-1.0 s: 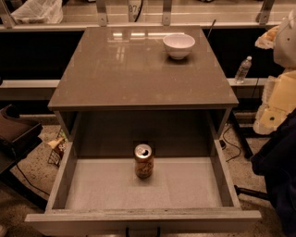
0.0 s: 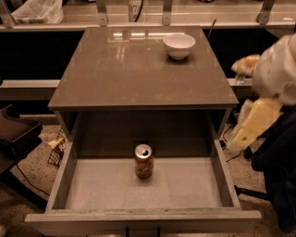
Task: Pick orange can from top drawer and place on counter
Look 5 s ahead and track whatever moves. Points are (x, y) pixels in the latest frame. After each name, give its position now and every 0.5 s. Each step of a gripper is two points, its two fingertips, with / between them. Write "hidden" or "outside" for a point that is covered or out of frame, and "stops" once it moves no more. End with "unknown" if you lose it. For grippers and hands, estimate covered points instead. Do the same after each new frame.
orange soda can: (144, 161) (144, 161) (144, 161) (144, 161) (144, 161) (144, 161) (144, 161) (144, 161) (142, 162) (138, 157) (135, 152)
robot gripper with yellow fingers: (233, 149)/(232, 68) (198, 166)/(205, 94) (169, 173)/(181, 107) (166, 173)/(178, 107) (155, 174)/(170, 113) (142, 175)/(160, 121) (134, 177)/(152, 126) (129, 178)/(143, 135) (127, 171)/(135, 145) (124, 164)/(132, 140) (122, 157)/(130, 136)

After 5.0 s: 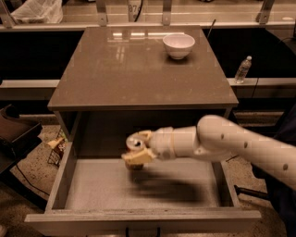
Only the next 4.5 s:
orange soda can: (135, 152) (133, 125) (132, 98) (128, 76) (120, 62) (110, 62) (105, 62) (103, 62) stops
robot gripper with yellow fingers: (122, 157)/(130, 136) (120, 128)/(128, 108) (118, 98)/(127, 79) (113, 73)/(123, 56) (104, 59)/(116, 43) (94, 60)/(106, 45) (90, 59)/(102, 45) (89, 58)/(100, 44) (89, 58)/(100, 44) (88, 62)/(101, 41)

